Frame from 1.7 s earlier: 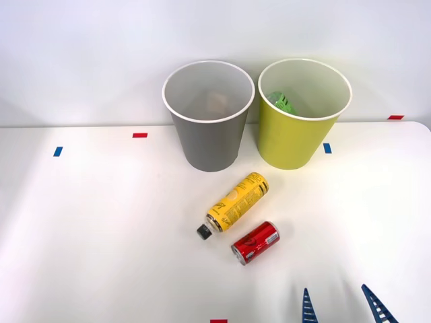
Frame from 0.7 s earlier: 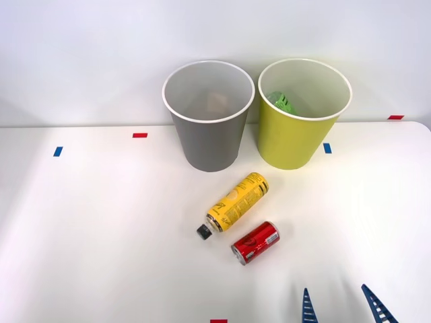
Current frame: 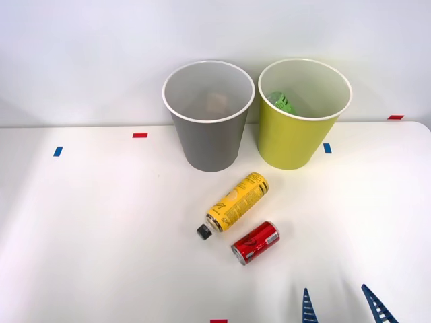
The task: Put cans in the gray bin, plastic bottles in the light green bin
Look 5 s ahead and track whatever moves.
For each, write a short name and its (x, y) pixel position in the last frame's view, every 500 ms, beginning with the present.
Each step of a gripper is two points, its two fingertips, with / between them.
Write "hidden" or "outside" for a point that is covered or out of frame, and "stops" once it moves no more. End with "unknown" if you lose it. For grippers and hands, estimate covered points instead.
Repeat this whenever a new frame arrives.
robot's right gripper: (308, 292)/(362, 288) (308, 292)/(362, 288) (308, 292)/(362, 288) (308, 292)/(362, 288) (308, 292)/(362, 288) (304, 297)/(357, 293) (301, 273)/(352, 273) (298, 246)/(339, 261) (294, 231)/(322, 265) (280, 228)/(306, 266) (269, 225)/(297, 264)

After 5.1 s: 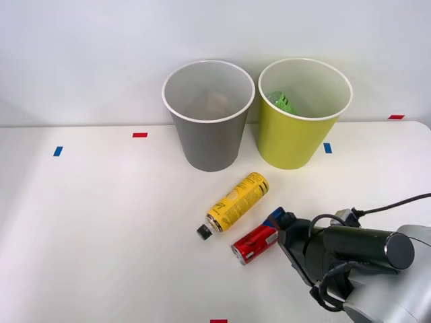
red soda can: (255, 243) (255, 243) (255, 243) (256, 245) (262, 248) (270, 239) (275, 216) (257, 167) (230, 108) (210, 59) (215, 47)
robot's right gripper: (267, 224)/(293, 263) (259, 226)/(285, 265) (258, 226)/(283, 263) (254, 224)/(279, 260) (263, 235)/(275, 248) (272, 232)/(272, 232) (273, 207)/(274, 207) (256, 155)/(257, 155) (226, 90)/(226, 90) (206, 40)/(206, 40) (211, 29)/(212, 29)

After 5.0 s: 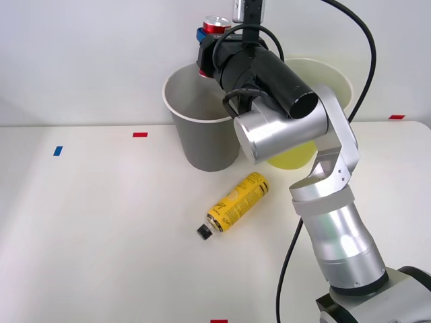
red soda can: (215, 47) (206, 91) hidden hidden hidden hidden hidden hidden hidden hidden hidden
robot's right gripper: (211, 29)/(212, 29) (196, 33)/(222, 33) (190, 28)/(239, 20) (237, 70)/(288, 56) (297, 131)/(347, 122) (351, 173)/(400, 181) (363, 202)/(411, 214) (351, 208)/(401, 215) (330, 245)/(384, 240) (307, 285)/(360, 278) (296, 297)/(348, 290)

